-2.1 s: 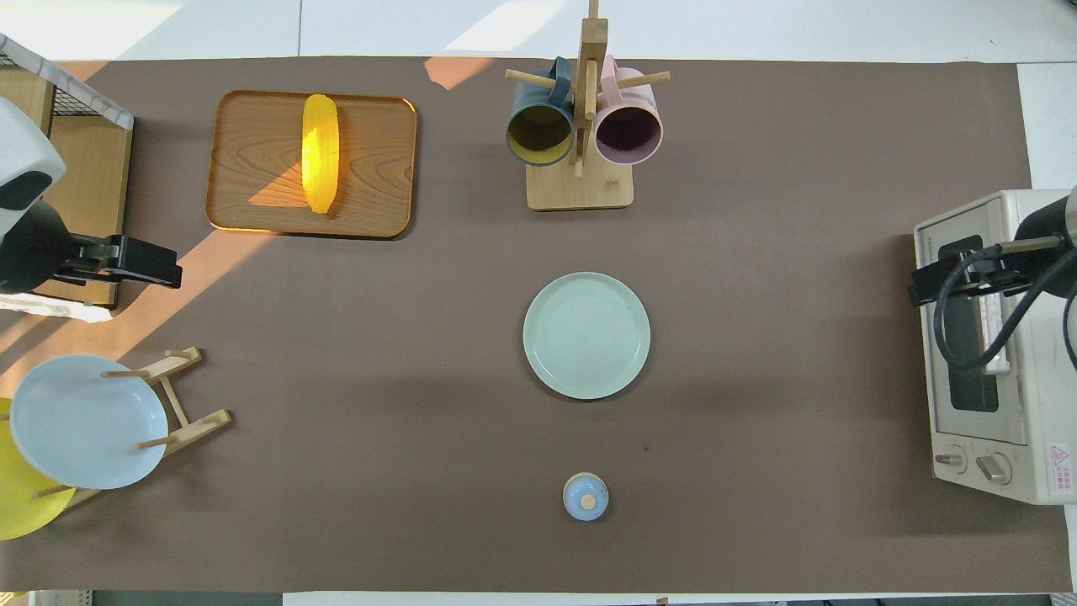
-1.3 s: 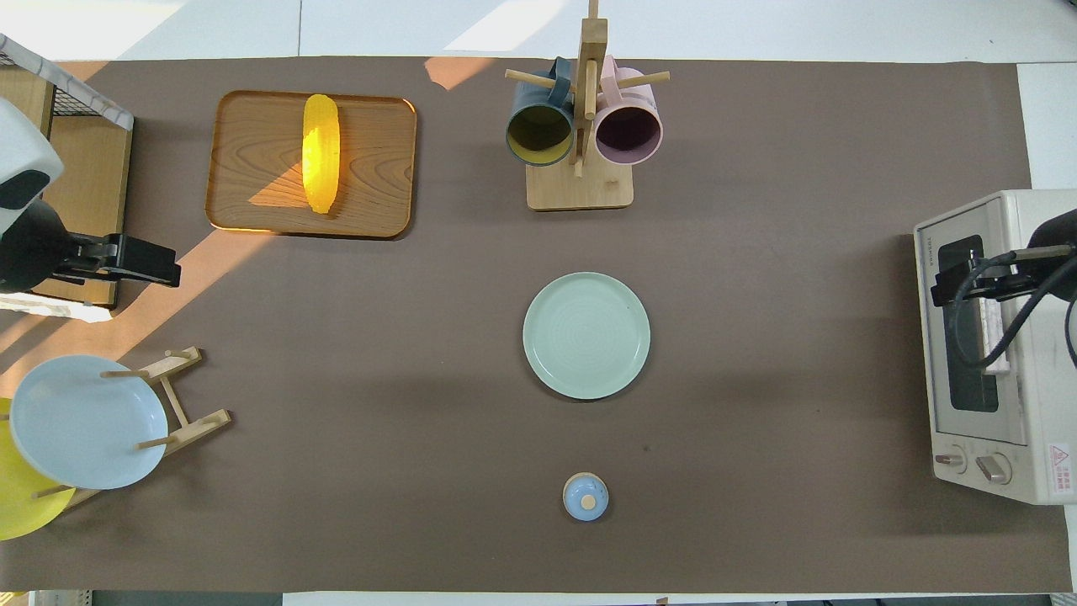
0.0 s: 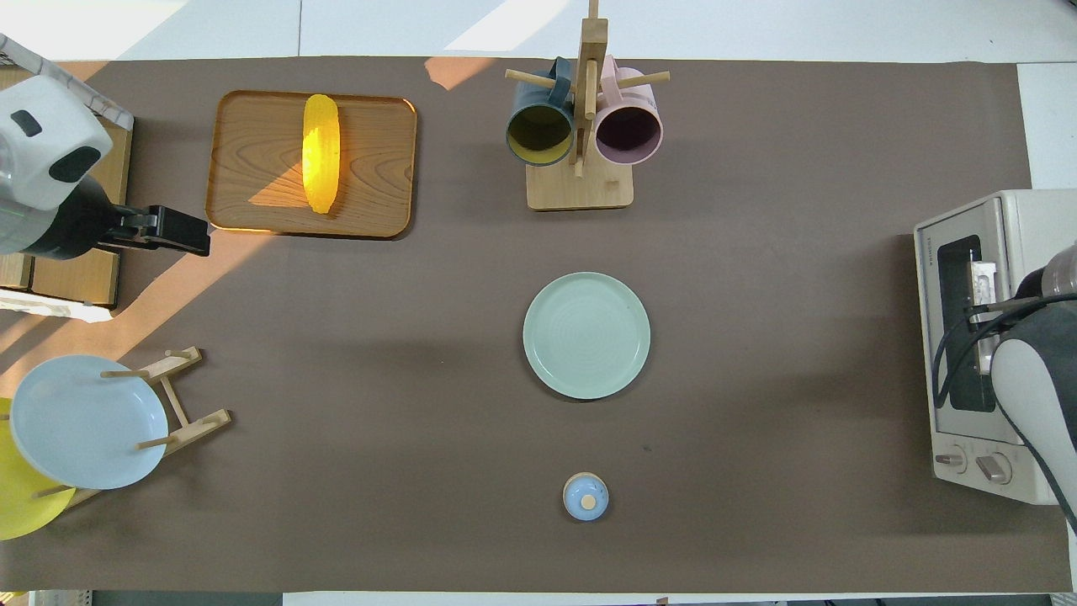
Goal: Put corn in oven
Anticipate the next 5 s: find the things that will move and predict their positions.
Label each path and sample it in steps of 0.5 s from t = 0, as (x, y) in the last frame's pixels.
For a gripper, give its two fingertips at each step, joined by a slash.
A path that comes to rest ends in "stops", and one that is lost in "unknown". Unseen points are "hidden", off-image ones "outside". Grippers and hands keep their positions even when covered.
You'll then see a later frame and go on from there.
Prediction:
yellow corn cob: (320, 153) (320, 153) (320, 153) (320, 153) (320, 153) (318, 153) (312, 155) (322, 177) (412, 247) (535, 329) (574, 332)
oven door with glass window: (971, 320) (911, 322) (883, 328) stops
robot's left gripper: (195, 244)/(109, 243) (242, 182)/(167, 182) (305, 146)/(242, 144) (324, 137)/(266, 133) (334, 143)/(278, 138) (331, 143)/(297, 139) (326, 144)/(292, 141) (309, 145)/(270, 143) (438, 236)/(396, 235) (553, 314)/(515, 312) (590, 311)/(554, 308)
robot's right gripper: (990, 325)/(989, 325) (871, 325)/(871, 326) (810, 322)/(810, 322) (781, 313)/(781, 313) (809, 295)/(805, 295) (880, 320)/(850, 318) (923, 319)/(842, 313) (926, 319)/(843, 313) (928, 319)/(845, 312) (921, 310)/(839, 305) (894, 310)/(815, 307)

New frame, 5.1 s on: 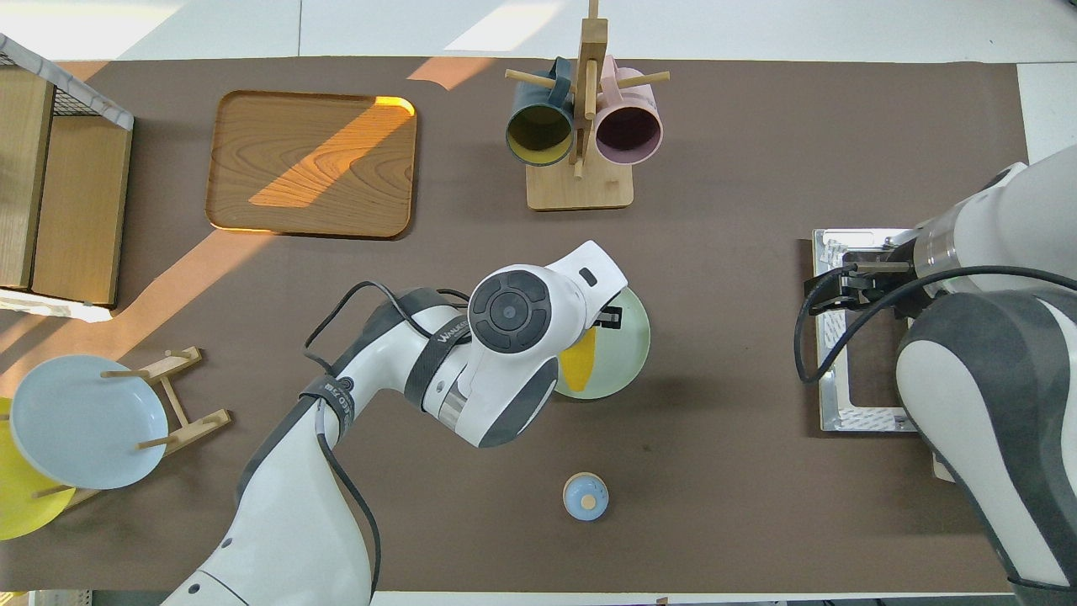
yellow corn cob: (579, 332) (582, 334) (584, 335) hidden (584, 335) (587, 334) (628, 308) (723, 288) (854, 300) (985, 322) hidden
pale green plate: (586, 335) (586, 335) (586, 335) hidden (586, 335) (588, 335) (617, 312) (712, 285) (848, 295) (984, 322) hidden
robot's left gripper: (593, 312)/(557, 310) (599, 315)/(551, 311) (498, 252)/(428, 262) (308, 217)/(231, 228) (206, 251)/(120, 258) (196, 283)/(109, 282) (207, 273)/(121, 269) stops
robot's right gripper: (894, 309)/(815, 306) (893, 309)/(813, 306) (852, 292)/(773, 294) (630, 265)/(559, 262) (546, 303)/(491, 304) (550, 327)/(514, 329) (549, 321)/(548, 321) (637, 275)/(636, 275) (772, 281)/(770, 281) (906, 304)/(904, 304) (925, 317)/(923, 317)

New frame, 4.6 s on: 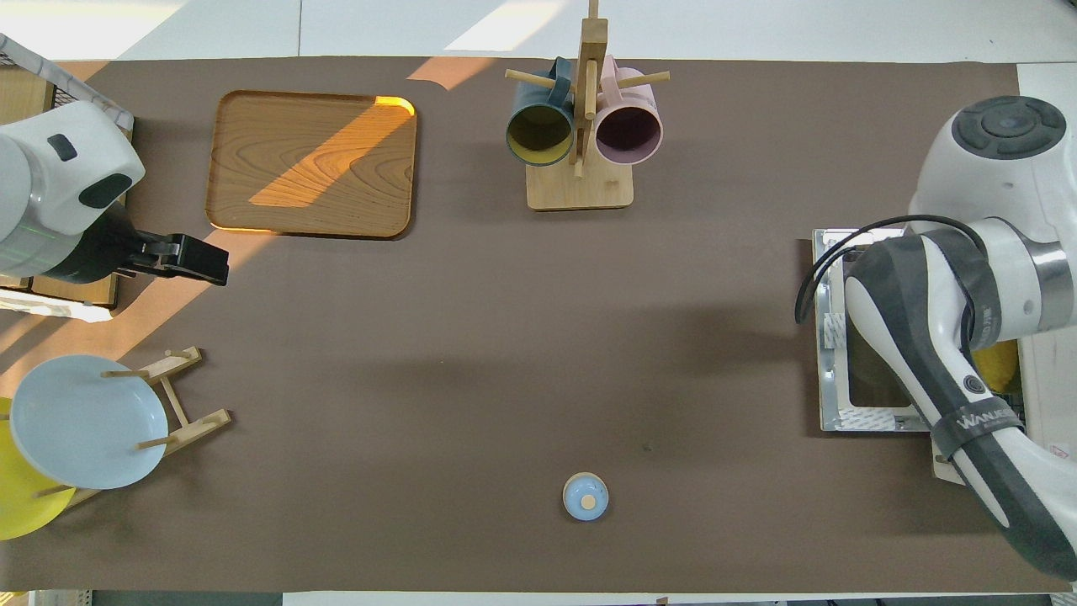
pale green plate: (989, 327) hidden hidden (993, 332) (993, 332) (993, 332) (993, 332) (1000, 331) (1016, 329) stops
oven door with glass window: (875, 330) (875, 330) (875, 330) (875, 330) (875, 330) (875, 330) (875, 330) (885, 328) (927, 322) (971, 320) (971, 320)
robot's right gripper: (915, 309)/(913, 309) (926, 319)/(924, 319) (929, 316)/(908, 316) (867, 295)/(856, 295) (796, 319)/(796, 319) (795, 326)/(794, 326) (802, 325)/(802, 325) (812, 324)/(811, 325) (929, 310)/(927, 310) (1008, 296)/(985, 297) (1037, 276)/(950, 284)

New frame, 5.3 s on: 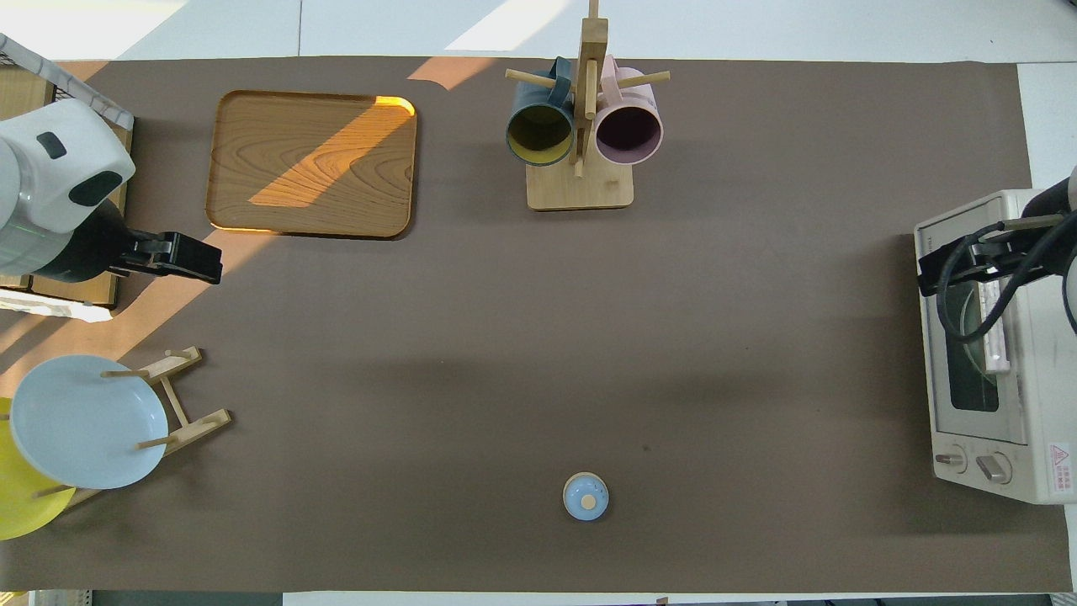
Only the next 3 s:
robot's right gripper: (1014, 275)/(925, 286) (991, 284)/(905, 286) (996, 275)/(908, 279) (1000, 277)/(912, 280) (1001, 276)/(912, 279) (1004, 271)/(915, 274) (1005, 267)/(916, 270)

